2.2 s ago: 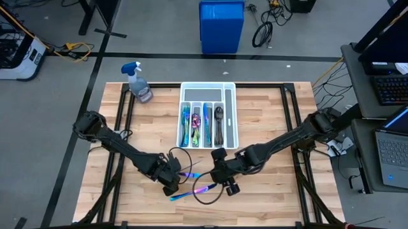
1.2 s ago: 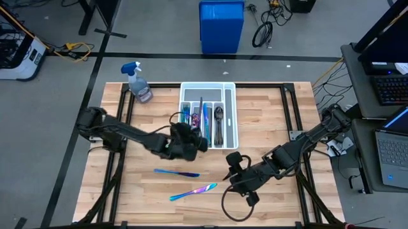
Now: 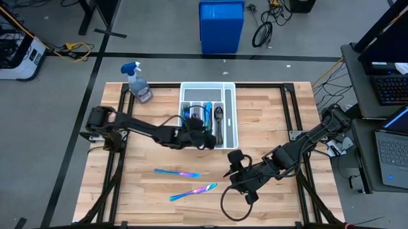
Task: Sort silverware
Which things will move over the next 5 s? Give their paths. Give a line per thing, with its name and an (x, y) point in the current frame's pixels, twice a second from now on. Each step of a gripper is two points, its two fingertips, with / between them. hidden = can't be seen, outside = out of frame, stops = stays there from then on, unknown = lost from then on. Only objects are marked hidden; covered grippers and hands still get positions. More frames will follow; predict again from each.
iridescent table knife: (177, 173) (177, 173) (177, 173) (177, 173) (175, 172) (171, 171) (168, 173) (167, 174) stops
robot's left gripper: (208, 127)/(212, 130) (185, 157)/(187, 163) (167, 164)/(168, 171) (160, 159)/(162, 164) (164, 172)/(166, 178) (169, 173)/(172, 179) (170, 172)/(171, 178) (162, 166)/(164, 172) (168, 169)/(170, 175) (176, 172)/(178, 178) (177, 174)/(177, 180)
robot's right gripper: (228, 186)/(224, 177) (215, 176)/(214, 167) (219, 179)/(218, 170) stops

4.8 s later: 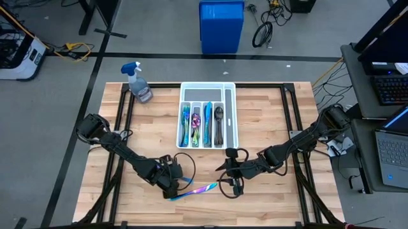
iridescent table knife: (170, 174) (171, 174) (171, 176) (172, 176) (174, 176) (175, 176) stops
robot's right gripper: (217, 180)/(216, 171) (217, 180)/(215, 172) (217, 180)/(215, 172) (217, 180)/(215, 172) (217, 180)/(215, 172) (217, 180)/(215, 172) (208, 181)/(207, 173) (202, 178)/(202, 170) (201, 176)/(201, 169) (195, 178)/(195, 170) (196, 174)/(197, 167)

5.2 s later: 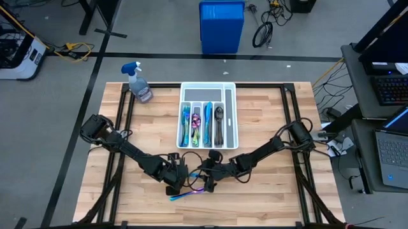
iridescent table knife: (178, 176) (178, 176) (179, 176) (179, 175) (180, 175) (181, 173) (186, 169) (201, 152) (211, 129) stops
robot's left gripper: (182, 174)/(182, 174) (182, 173)/(182, 174) (183, 174)/(183, 174) (183, 173)/(183, 174) (183, 172)/(183, 173) (184, 172)/(184, 173) (183, 161)/(184, 164) (179, 145)/(181, 148) (179, 137)/(182, 139) (182, 138)/(185, 140) (183, 139)/(186, 141)
robot's right gripper: (196, 175)/(197, 168) (196, 178)/(197, 170) (196, 178)/(197, 171) (196, 177)/(197, 170) (197, 175)/(197, 173) (196, 175)/(196, 175) (196, 171)/(196, 171) (200, 152)/(200, 152) (222, 121)/(222, 121) (228, 120)/(228, 120) (231, 120)/(231, 120)

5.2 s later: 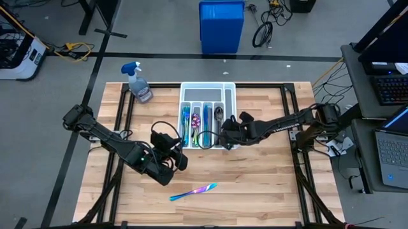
iridescent table knife: (207, 125) (207, 125) (207, 125) (207, 125) (204, 128) (201, 131) (200, 132) stops
iridescent table knife: (210, 128) (210, 127) (210, 126) (209, 126) (207, 128) (203, 130) (202, 132) stops
white cutlery tray: (207, 115) (207, 115) (207, 115) (207, 115) (205, 117) (202, 119) (200, 120) stops
robot's right gripper: (229, 126)/(229, 126) (230, 123)/(230, 123) (230, 122)/(230, 122) (227, 122)/(227, 122) (219, 123)/(220, 123) (216, 128)/(216, 127) (225, 125)/(225, 125) (224, 124)/(224, 124) (223, 126)/(223, 126) (220, 128)/(220, 127) (212, 133)/(212, 132)

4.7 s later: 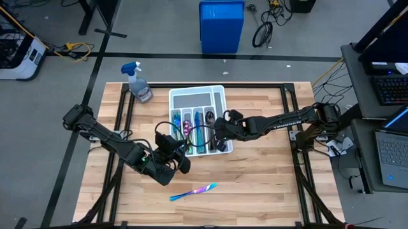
iridescent table knife: (200, 132) (196, 135) (196, 135) (196, 135) (196, 135) (196, 135) (196, 135) (205, 136) (215, 138) (218, 135) (213, 132)
iridescent table knife: (202, 132) (199, 135) (199, 135) (199, 135) (199, 135) (198, 135) (198, 135) (207, 136) (218, 137) (221, 135) (215, 132)
white cutlery tray: (200, 120) (196, 123) (196, 123) (196, 123) (196, 123) (196, 123) (196, 123) (204, 125) (212, 127) (214, 125) (212, 122)
robot's left gripper: (188, 140)/(191, 143) (188, 140)/(191, 143) (188, 140)/(191, 143) (188, 140)/(191, 143) (183, 146)/(186, 148) (181, 144)/(184, 146) (182, 144)/(184, 146) (182, 144)/(184, 146) (182, 144)/(184, 147) (182, 145)/(184, 148) (183, 148)/(186, 151)
robot's right gripper: (218, 129)/(218, 128) (211, 138)/(211, 137) (204, 143)/(206, 139) (209, 143)/(211, 139) (220, 132)/(222, 128) (222, 113)/(225, 109) (221, 114)/(225, 111) (226, 111)/(226, 111) (232, 109)/(232, 109) stops

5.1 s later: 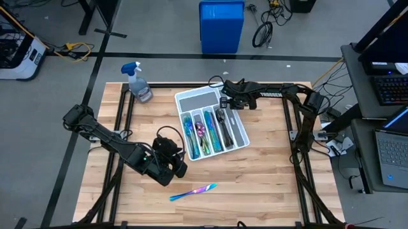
robot's left gripper: (183, 149)/(186, 152) (182, 153)/(185, 156) (182, 155)/(184, 158) (181, 156)/(184, 159) (183, 187)/(183, 191) (184, 192)/(185, 195) (185, 191)/(186, 195) (182, 191)/(183, 195) (182, 192)/(182, 192) (184, 194)/(184, 194) (185, 194)/(185, 194)
robot's right gripper: (234, 107)/(234, 107) (234, 109)/(234, 109) (233, 110)/(237, 109) (228, 108)/(233, 104) (229, 163)/(231, 154) (227, 180)/(229, 172) (222, 181)/(224, 173) (219, 184)/(220, 175) stops

